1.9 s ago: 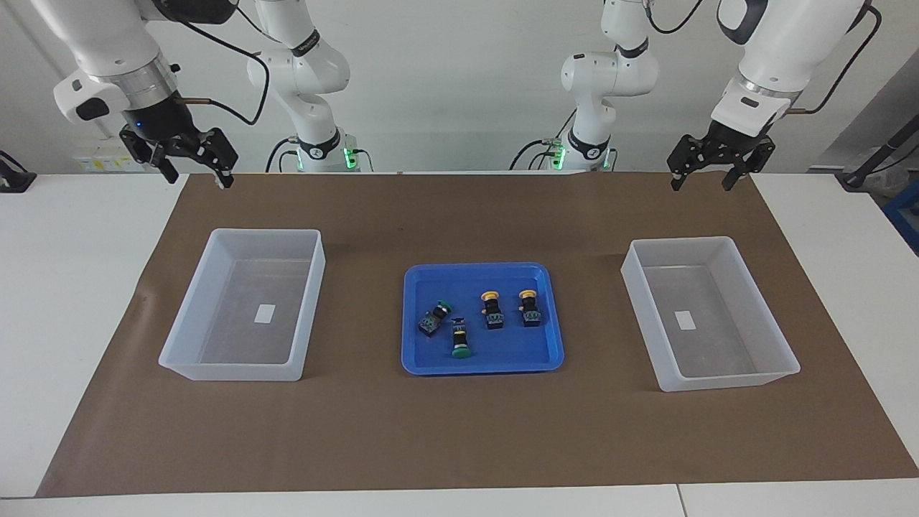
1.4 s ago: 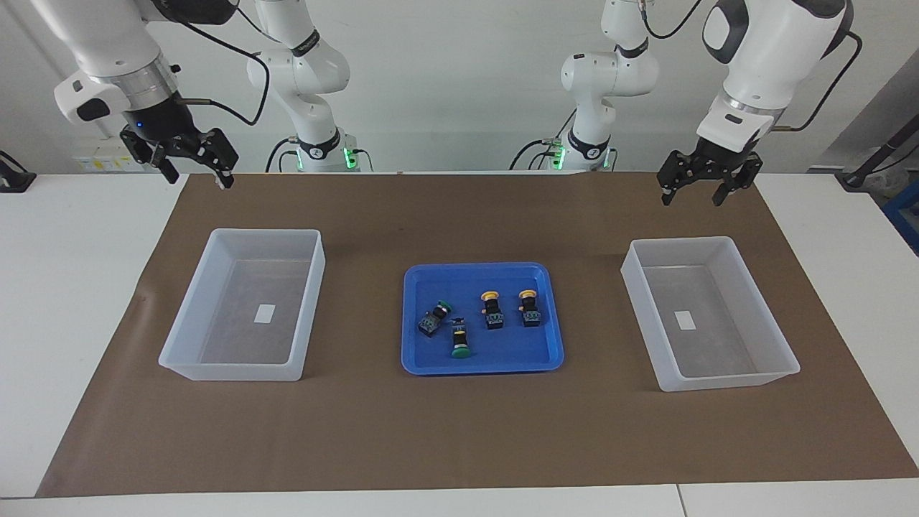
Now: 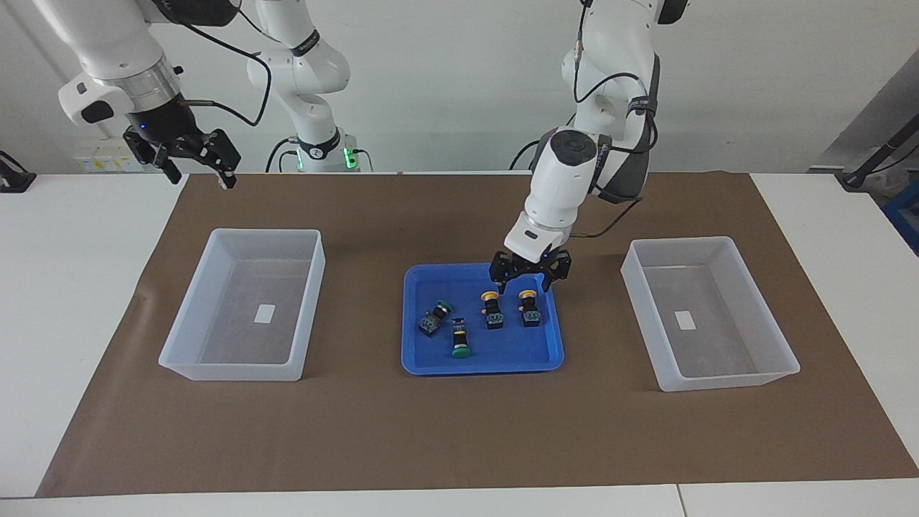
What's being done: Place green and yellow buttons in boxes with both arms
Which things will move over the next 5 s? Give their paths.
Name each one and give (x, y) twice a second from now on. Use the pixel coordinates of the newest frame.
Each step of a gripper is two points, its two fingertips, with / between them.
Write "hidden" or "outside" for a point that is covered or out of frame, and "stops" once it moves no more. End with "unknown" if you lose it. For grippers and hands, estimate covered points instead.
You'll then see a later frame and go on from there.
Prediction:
yellow button: (491, 309) (491, 309) (491, 309) (491, 309) (491, 309) (490, 309) (499, 310) (514, 312) (582, 316) (675, 314) (691, 315)
robot's left gripper: (504, 291)/(544, 290) (481, 310)/(520, 308) (474, 313)/(512, 311) (473, 314)/(507, 313) (480, 318)/(501, 317) (483, 319)/(500, 318) (488, 319)/(506, 318) (545, 327)/(564, 323) (644, 323)/(662, 317) (707, 321)/(726, 318) (683, 322)/(701, 320)
robot's right gripper: (179, 180)/(230, 184) (179, 180)/(230, 184) (180, 180)/(230, 184) (180, 180)/(231, 184) (180, 179)/(231, 184) (180, 179)/(231, 184) (180, 179)/(231, 183) (228, 205)/(280, 206) (349, 280)/(397, 280) (417, 319)/(462, 316) (436, 339)/(478, 336)

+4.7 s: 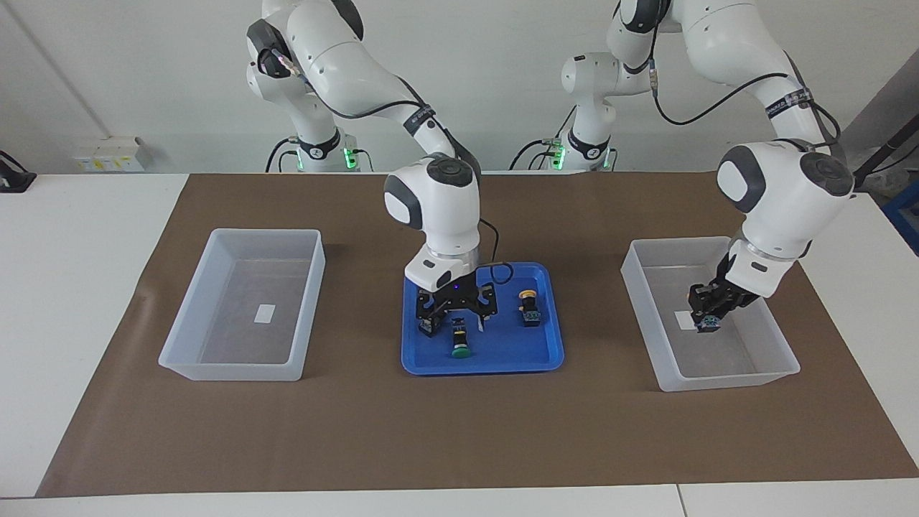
yellow button: (704, 312) (685, 316) (683, 322) (681, 327) stops
green button: (459, 339) (459, 339) (459, 339) (459, 339) (461, 331) (437, 314) (327, 304) (233, 306) (244, 307) (253, 311) (254, 312)
robot's left gripper: (699, 321)/(718, 318) (678, 326)/(696, 324) (672, 335)/(690, 334) (676, 339)/(693, 336) (673, 339)/(697, 335) (685, 330)/(724, 325) (694, 293)/(738, 290) (627, 281)/(671, 277) (563, 301)/(602, 296) (526, 322)/(555, 317) (512, 318)/(541, 314)
robot's right gripper: (434, 330)/(477, 327) (435, 344)/(476, 339) (436, 350)/(471, 344) (440, 347)/(469, 342) (454, 342)/(468, 339) (409, 304)/(425, 304) (288, 313)/(305, 314) (228, 308)/(244, 308) (242, 310)/(256, 310) (233, 308)/(274, 307) (202, 277)/(251, 281)

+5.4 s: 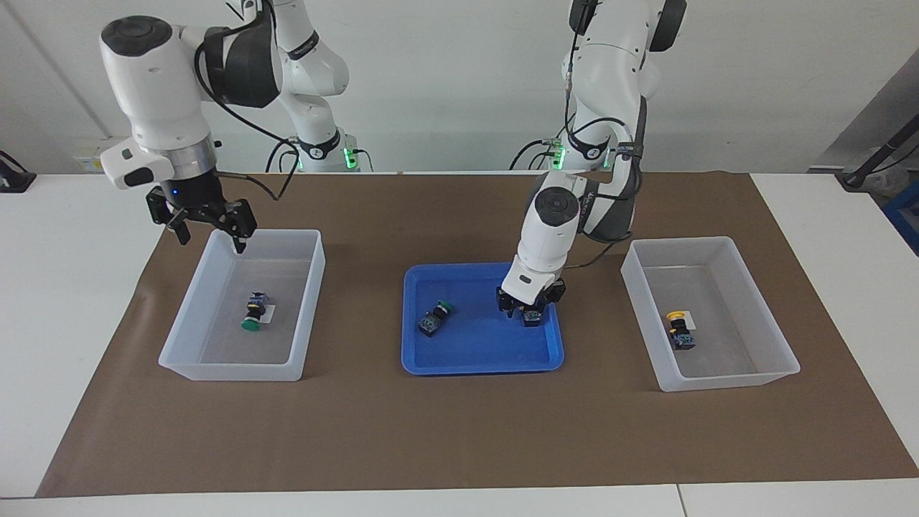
yellow button: (528, 307) (527, 306) (528, 306) (570, 311) (626, 315) (682, 309) (730, 307) (728, 315) (727, 323) (719, 325) (712, 326)
robot's left gripper: (510, 317)/(538, 312) (516, 318)/(535, 315) (517, 319)/(536, 316) (546, 325)/(566, 320) (637, 324)/(656, 318) (708, 314)/(728, 312) (712, 316)/(732, 316) (720, 326)/(740, 326) (715, 333)/(734, 333) (705, 336)/(724, 336) (703, 336)/(722, 336)
robot's right gripper: (179, 228)/(232, 237) (159, 187)/(211, 197) (155, 185)/(207, 194) (162, 186)/(214, 194) (179, 189)/(232, 195) (316, 247)/(362, 257) (410, 299)/(449, 314) (426, 307)/(462, 323) (423, 310)/(455, 326) (431, 317)/(445, 325) (427, 307)/(441, 314)

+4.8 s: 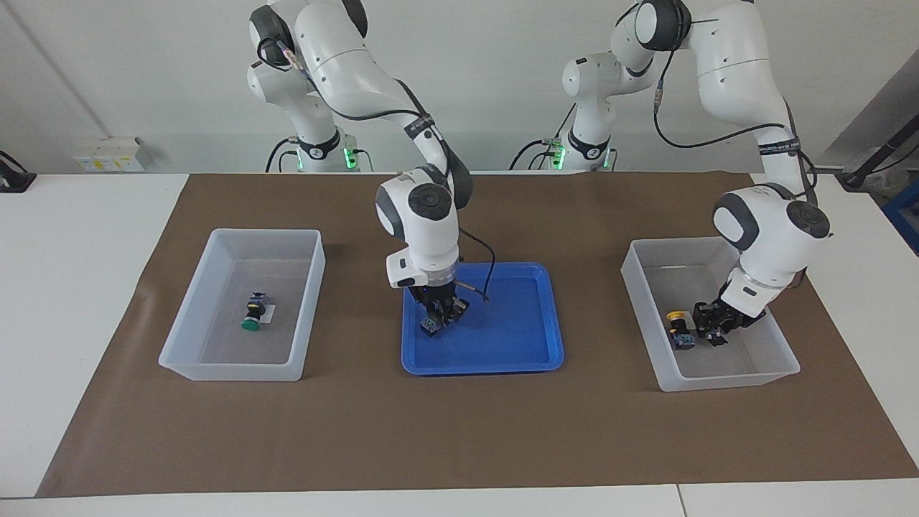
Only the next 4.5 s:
green button: (435, 316) (361, 293) (272, 292) (251, 304) (271, 317) stops
robot's left gripper: (703, 336)/(722, 336) (698, 335)/(729, 334) (705, 324)/(745, 325) (705, 280)/(749, 282) (697, 230)/(745, 232) (675, 210)/(720, 212) (657, 212)/(702, 212) (672, 216)/(718, 214) (689, 208)/(736, 205) (689, 206)/(736, 204)
robot's right gripper: (432, 315)/(445, 323) (368, 281)/(385, 288) (243, 292)/(262, 295) (251, 301)/(268, 303) (251, 301)/(279, 305) (217, 269)/(263, 273) (183, 203)/(235, 208) (167, 176)/(220, 182) stops

